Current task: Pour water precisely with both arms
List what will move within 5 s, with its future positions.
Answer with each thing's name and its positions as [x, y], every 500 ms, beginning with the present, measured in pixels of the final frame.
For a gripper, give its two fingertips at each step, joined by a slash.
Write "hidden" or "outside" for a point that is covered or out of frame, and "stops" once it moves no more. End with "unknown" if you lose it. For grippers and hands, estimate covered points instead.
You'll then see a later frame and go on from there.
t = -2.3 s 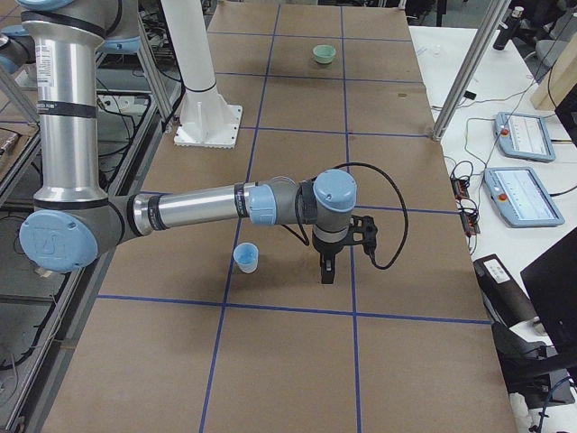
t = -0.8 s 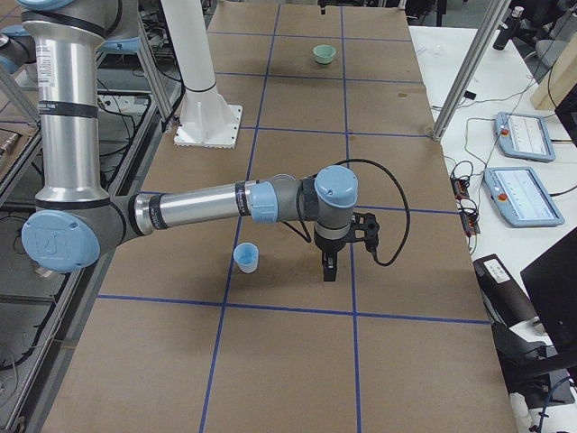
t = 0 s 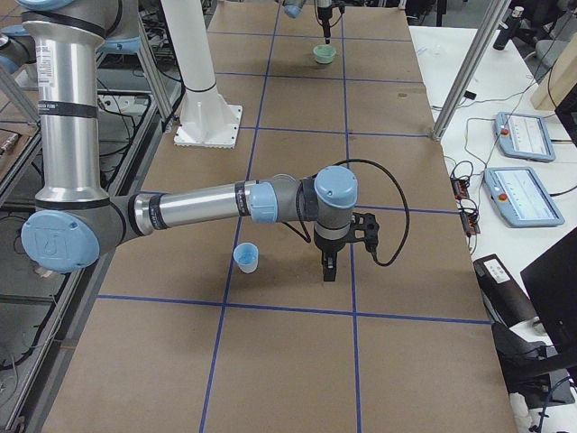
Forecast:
green bowl: [325, 54] [325, 54] [325, 52] [326, 49] [333, 61] [338, 85] [335, 99] [332, 113] [329, 126] stops
robot's left gripper: [326, 39]/[328, 46] [326, 45]/[327, 52] [324, 50]/[324, 54] [324, 49]/[324, 49] [338, 41]/[338, 42] [333, 79]/[333, 79] [327, 110]/[327, 110] [325, 117]/[325, 118] [324, 113]/[330, 119] [328, 92]/[338, 101] [325, 79]/[335, 88]
robot's right gripper: [327, 247]/[328, 277] [327, 247]/[328, 277] [327, 247]/[328, 277] [328, 248]/[328, 278] [328, 247]/[329, 278] [329, 246]/[329, 277] [329, 246]/[329, 276] [330, 245]/[330, 275] [330, 244]/[330, 274] [317, 240]/[307, 267] [302, 233]/[277, 251]

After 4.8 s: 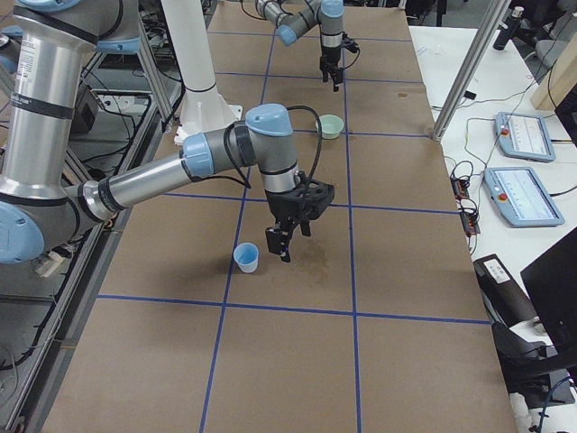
robot's left gripper: [326, 84]/[336, 93] [323, 73]/[332, 81] stops
robot's right gripper: [306, 237]/[288, 261] [290, 221]/[262, 231] [271, 211]/[241, 212] [266, 216]/[239, 214] [266, 229]/[239, 227] [269, 235]/[243, 233] [269, 239]/[243, 239] [270, 251]/[243, 250] [268, 257]/[241, 256] [266, 259]/[239, 259] [262, 260]/[235, 259]

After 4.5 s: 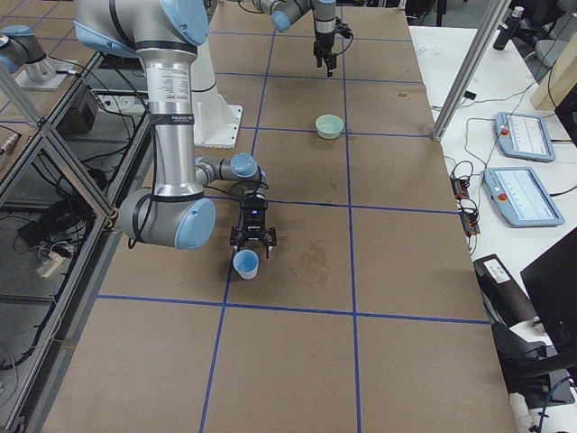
light blue cup: [246, 264] [246, 264] [245, 264] [245, 265] [248, 266] [257, 269] [267, 272] [286, 276] [336, 281] [377, 245] [412, 210]
robot's left gripper: [320, 69]/[330, 78] [320, 69]/[330, 78] [320, 69]/[330, 78] [321, 69]/[330, 78] [320, 69]/[330, 78] [320, 69]/[330, 78] [320, 69]/[330, 78] [320, 69]/[330, 78] [321, 68]/[330, 76] [327, 61]/[335, 70] [331, 57]/[338, 67]
robot's right gripper: [266, 259]/[239, 259] [262, 260]/[235, 259] [258, 263]/[232, 262] [257, 269]/[230, 268] [256, 274]/[229, 273] [253, 275]/[232, 275] [261, 277]/[239, 280] [296, 285]/[273, 290] [351, 291]/[330, 300] [395, 263]/[384, 277] [424, 206]/[421, 222]

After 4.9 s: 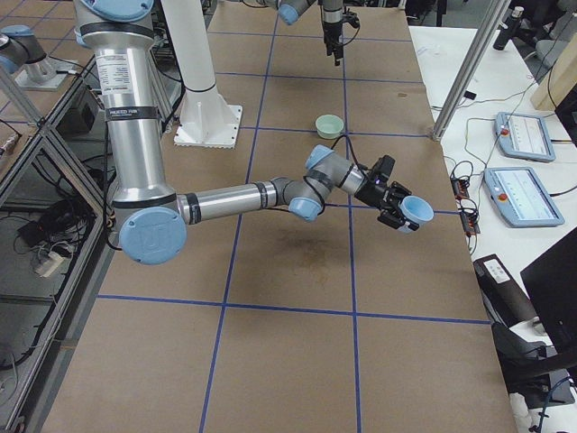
light blue cup: [414, 214] [394, 182] [374, 149] [354, 117] [336, 124] [330, 124] [327, 122] [318, 123] [312, 124] stops
robot's left gripper: [330, 58]/[338, 67] [337, 53]/[344, 62] [341, 47]/[349, 57] [344, 41]/[351, 52] [345, 33]/[349, 44] [345, 28]/[349, 39] stops
robot's right gripper: [423, 212]/[419, 228] [416, 167]/[421, 184] [382, 130]/[393, 143] [349, 108]/[362, 118] [328, 118]/[341, 127] [321, 127]/[333, 135] [320, 117]/[333, 124] [316, 117]/[328, 124] [309, 120]/[321, 127] stops

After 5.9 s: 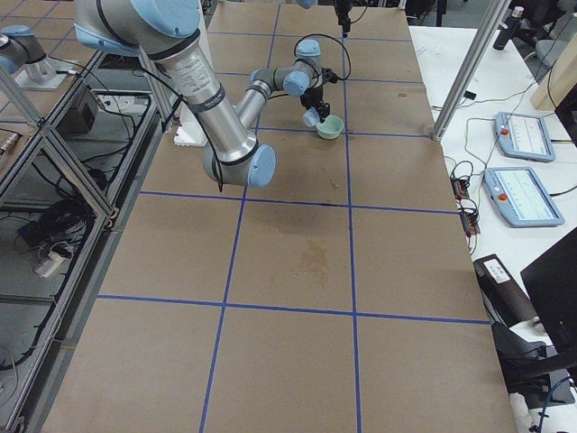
light blue cup: [313, 116] [323, 111] [334, 107] [340, 143] [341, 185] [335, 234] [332, 252] [330, 258] [329, 260] stops
robot's right gripper: [311, 117]/[322, 123] [318, 109]/[328, 117] [332, 104]/[341, 114] [349, 131]/[352, 144] [349, 186]/[347, 200] [343, 236]/[339, 250] [341, 251]/[336, 266] [340, 257]/[335, 272] [340, 258]/[335, 273] stops

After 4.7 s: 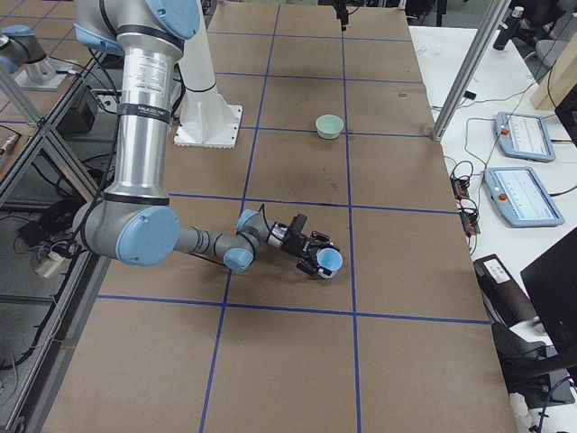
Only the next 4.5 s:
robot's left gripper: [339, 21]/[344, 32] [339, 21]/[344, 32] [339, 21]/[344, 32] [339, 21]/[343, 32] [335, 36]/[339, 47] [332, 69]/[338, 78] [338, 93]/[344, 101] [333, 106]/[338, 116] [327, 112]/[331, 122] [324, 117]/[327, 124]
robot's right gripper: [340, 253]/[332, 274] [338, 255]/[330, 276] [335, 249]/[327, 271] [336, 231]/[330, 254] [348, 234]/[345, 256] [354, 247]/[358, 272] [345, 241]/[350, 267] [339, 237]/[344, 263] [336, 239]/[341, 266] [335, 240]/[340, 267]

